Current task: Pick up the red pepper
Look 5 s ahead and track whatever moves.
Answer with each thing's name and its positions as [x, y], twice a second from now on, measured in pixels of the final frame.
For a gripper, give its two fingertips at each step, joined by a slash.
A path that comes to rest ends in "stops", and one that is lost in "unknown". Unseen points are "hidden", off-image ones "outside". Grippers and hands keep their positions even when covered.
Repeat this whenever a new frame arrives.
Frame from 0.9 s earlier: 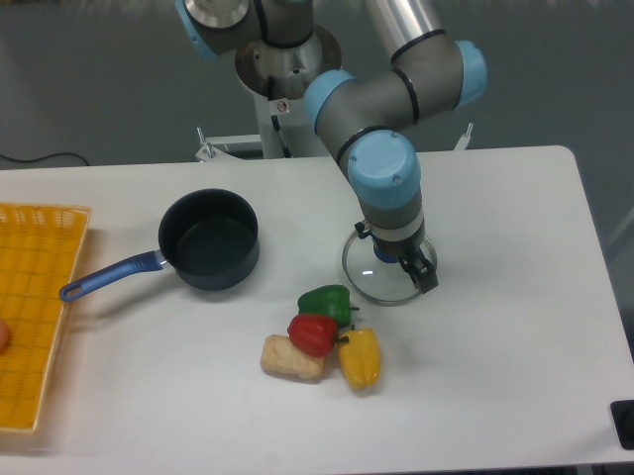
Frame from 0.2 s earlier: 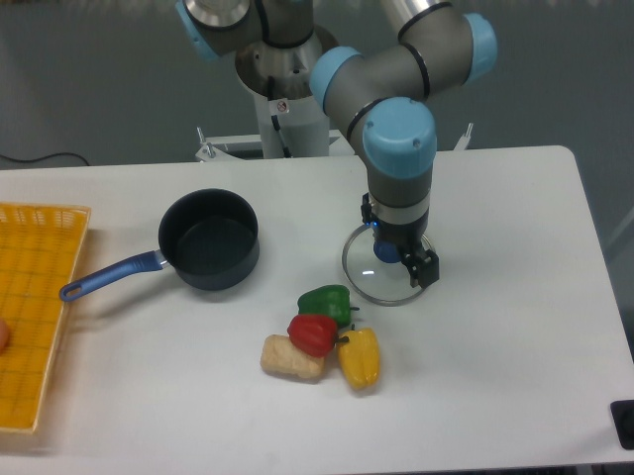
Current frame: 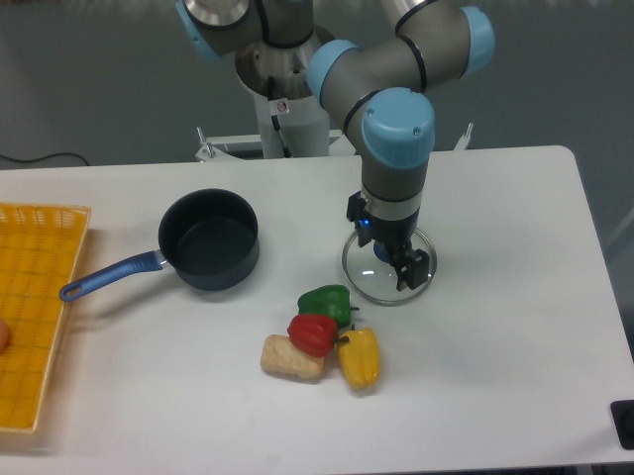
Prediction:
gripper: [404, 282]/[369, 241] [384, 299]/[342, 263] [357, 312]/[338, 265] [329, 341]/[321, 290] [316, 353]/[312, 302] [315, 350]/[312, 299] [316, 350]/[313, 299] [320, 351]/[315, 302] [327, 350]/[320, 304] [329, 353]/[319, 308] [332, 352]/[322, 307]

